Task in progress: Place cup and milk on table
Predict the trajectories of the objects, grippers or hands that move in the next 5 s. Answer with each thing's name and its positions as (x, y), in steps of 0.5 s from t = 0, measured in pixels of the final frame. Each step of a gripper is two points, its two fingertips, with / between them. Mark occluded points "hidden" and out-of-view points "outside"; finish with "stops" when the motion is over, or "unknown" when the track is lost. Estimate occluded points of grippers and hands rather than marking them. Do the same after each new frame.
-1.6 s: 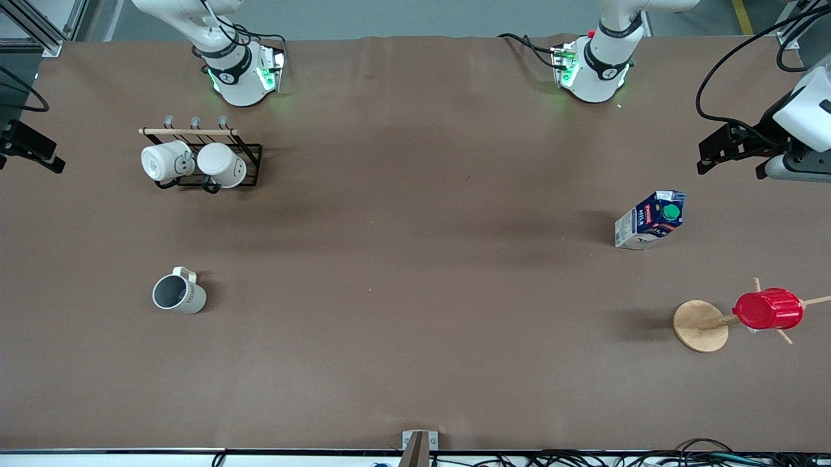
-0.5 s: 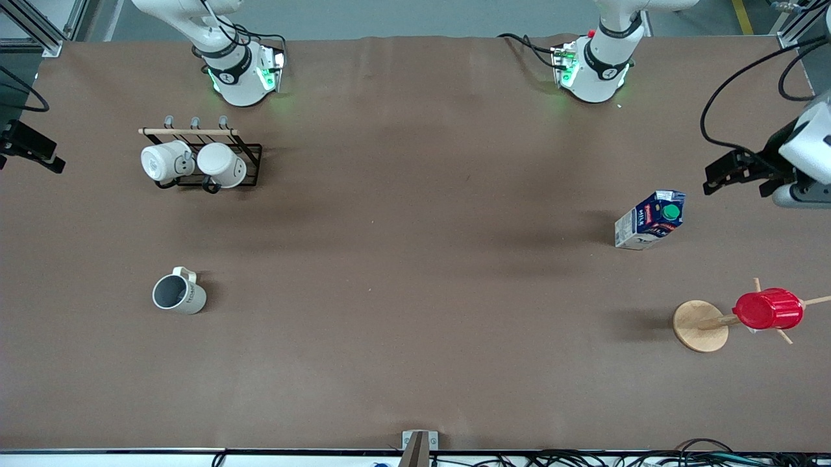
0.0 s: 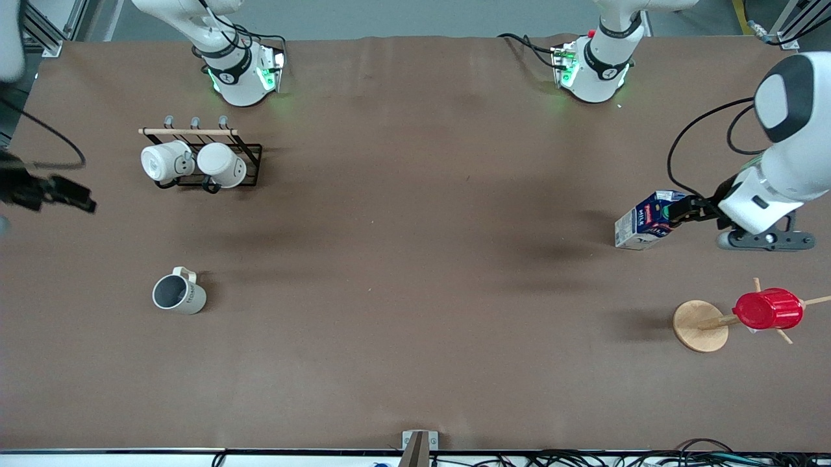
grey mug: (179, 291) (179, 291) (179, 291) (179, 291) (192, 285) (235, 271) (325, 252) (379, 247) (400, 247) stops
blue and white milk carton: (649, 219) (649, 219) (649, 219) (649, 219) (649, 219) (649, 220) (645, 225) (639, 240) (607, 253) (544, 251) (515, 241)
robot's left gripper: (673, 223)/(718, 224) (655, 220)/(696, 221) (646, 215)/(685, 217) (648, 213)/(686, 214) (648, 210)/(686, 211) (657, 211)/(674, 212) (657, 213)/(674, 214) (654, 225)/(672, 226) (631, 239)/(650, 240) (553, 232)/(571, 233) (518, 217)/(536, 218)
robot's right gripper: (43, 207)/(93, 209) (104, 280)/(146, 277) (131, 301)/(169, 298) (149, 301)/(171, 299) (166, 297)/(168, 297) (214, 280)/(216, 280) (309, 254)/(311, 254) (367, 252)/(369, 252) (388, 249)/(390, 249) (386, 249)/(399, 247) (349, 260)/(387, 258)

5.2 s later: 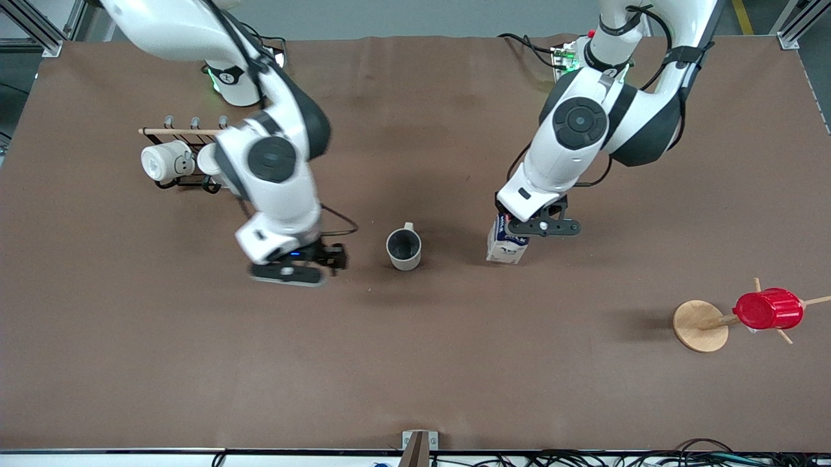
blue and white milk carton: (508, 236) (486, 235) (469, 235) (462, 234) stops
robot's left gripper: (512, 216)/(530, 216) (486, 218)/(503, 218) (468, 224)/(485, 224) (463, 226)/(480, 226) (451, 222)/(468, 223) (448, 225)/(475, 226) (452, 221)/(494, 222) (519, 210)/(568, 209) (587, 169)/(638, 171) (615, 139)/(667, 142) (635, 151)/(688, 155)
robot's right gripper: (290, 267)/(332, 272) (124, 257)/(170, 270) (22, 205)/(74, 216) outside/(54, 179) (3, 172)/(59, 181) (3, 172)/(59, 181) (4, 172)/(60, 181) (4, 172)/(60, 181) (4, 172)/(60, 180) (1, 172)/(57, 180) (8, 172)/(63, 180)

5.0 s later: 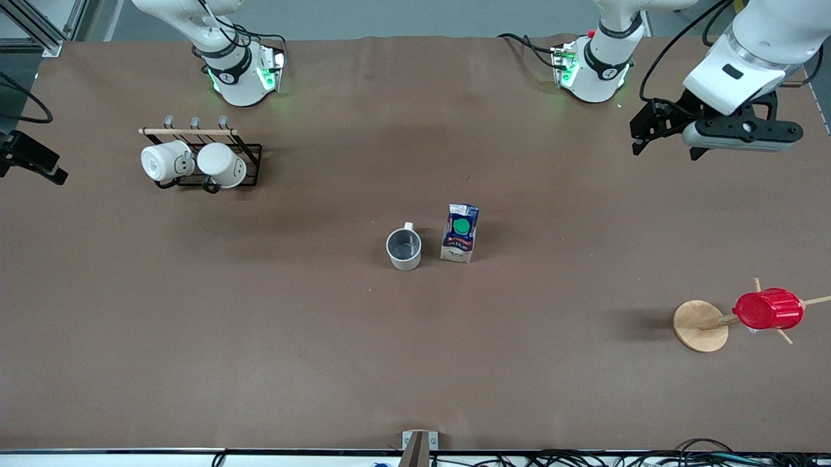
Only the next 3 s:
robot's left gripper: (635, 152)/(689, 157) (654, 164)/(707, 166) stops

